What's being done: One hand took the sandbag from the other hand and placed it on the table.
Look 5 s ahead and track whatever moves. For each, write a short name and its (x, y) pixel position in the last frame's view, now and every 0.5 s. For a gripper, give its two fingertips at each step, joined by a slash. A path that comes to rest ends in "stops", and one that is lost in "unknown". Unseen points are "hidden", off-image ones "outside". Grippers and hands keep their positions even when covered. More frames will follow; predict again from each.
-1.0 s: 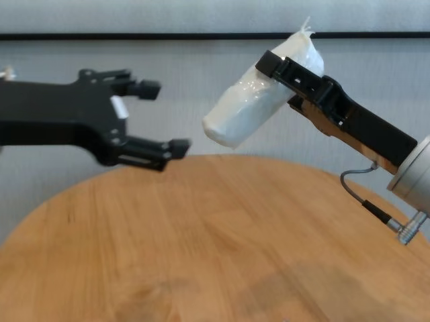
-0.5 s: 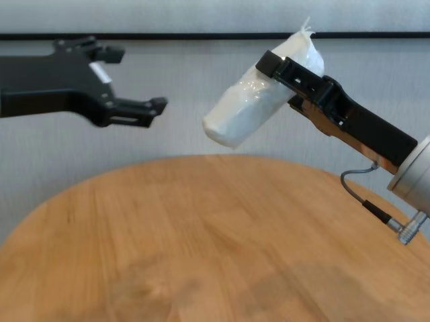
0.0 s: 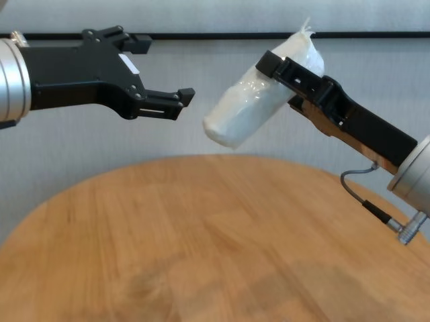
white plastic-wrapped sandbag: (265, 91) (276, 98) (287, 105) (317, 139) (353, 181) (382, 214) (382, 218) (377, 219) (377, 219) (350, 219) (341, 229)
robot's right gripper: (262, 57)/(270, 76) (261, 59)/(270, 77) (267, 79)/(278, 92) (297, 120)/(310, 127) (330, 163)/(344, 163) (344, 193)/(358, 187) (345, 199)/(359, 192) (343, 200)/(356, 194) (341, 200)/(355, 194) (338, 201)/(358, 193) (337, 201)/(360, 192)

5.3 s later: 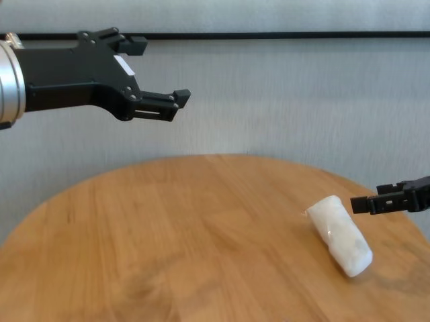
white plastic-wrapped sandbag: (340, 235) (328, 237) (323, 238) stops
robot's right gripper: (335, 201)/(358, 191) (310, 191)/(333, 178) (269, 162)/(295, 143) (232, 129)/(263, 108) (201, 108)/(234, 82) (186, 100)/(219, 72) (191, 96)/(225, 66) (190, 94)/(224, 63) (189, 101)/(223, 70) (189, 98)/(223, 67) (189, 97)/(223, 65)

